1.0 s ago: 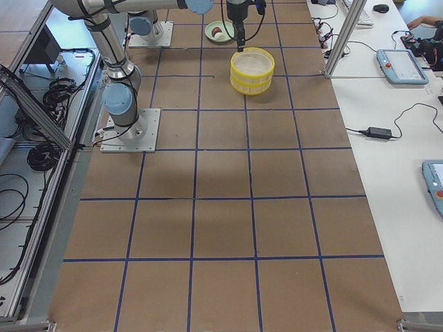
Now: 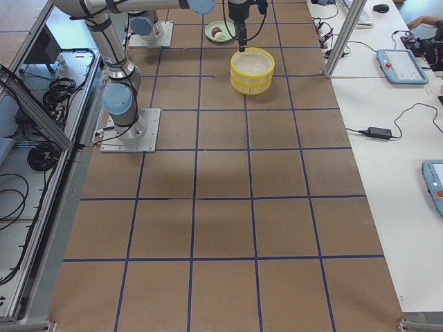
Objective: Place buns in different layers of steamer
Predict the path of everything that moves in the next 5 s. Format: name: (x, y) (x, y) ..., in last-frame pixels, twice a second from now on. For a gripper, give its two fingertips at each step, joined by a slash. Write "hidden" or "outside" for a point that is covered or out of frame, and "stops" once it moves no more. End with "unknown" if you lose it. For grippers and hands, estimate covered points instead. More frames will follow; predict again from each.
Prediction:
yellow steamer tier: (252, 66) (252, 66) (252, 66) (252, 66) (252, 66) (252, 70) (252, 80) (252, 97) (251, 92) (250, 88) (249, 82)
right gripper: (242, 52)/(242, 48) (256, 62)/(257, 59) (258, 73)/(260, 69) (260, 83)/(262, 80) (257, 84)/(260, 81) (258, 85)/(260, 83) (259, 93)/(261, 91) (262, 110)/(263, 108) (261, 105)/(262, 103) (259, 101)/(261, 99) (258, 95)/(259, 93)
left gripper: outside outside outside (219, 27)/(222, 26) (222, 31)/(224, 29) (229, 26)/(231, 24) (238, 25)/(239, 23) (246, 32)/(248, 29) (242, 30)/(243, 27) (237, 29)/(239, 26) (232, 27)/(234, 25)

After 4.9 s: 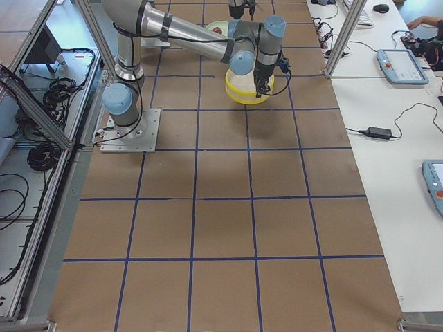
yellow steamer tier: (249, 84) (250, 74) (250, 65) stops
brown bun: (217, 31) hidden hidden hidden hidden hidden hidden (253, 64) (253, 67) stops
right gripper: (258, 98)/(260, 95) (255, 87)/(256, 85) (253, 78)/(253, 75) (254, 78)/(255, 76) (254, 78)/(255, 75) (255, 79)/(256, 75) (255, 78)/(256, 73) (238, 58)/(239, 54) (234, 54)/(235, 50) stops
left gripper: (234, 28)/(236, 25) (226, 27)/(228, 24) (219, 26)/(221, 24) (218, 26)/(221, 24) (229, 33)/(231, 31) (240, 39)/(242, 37) (251, 46)/(252, 43) (253, 50)/(254, 46) (247, 42)/(248, 38) (239, 33)/(241, 30) outside

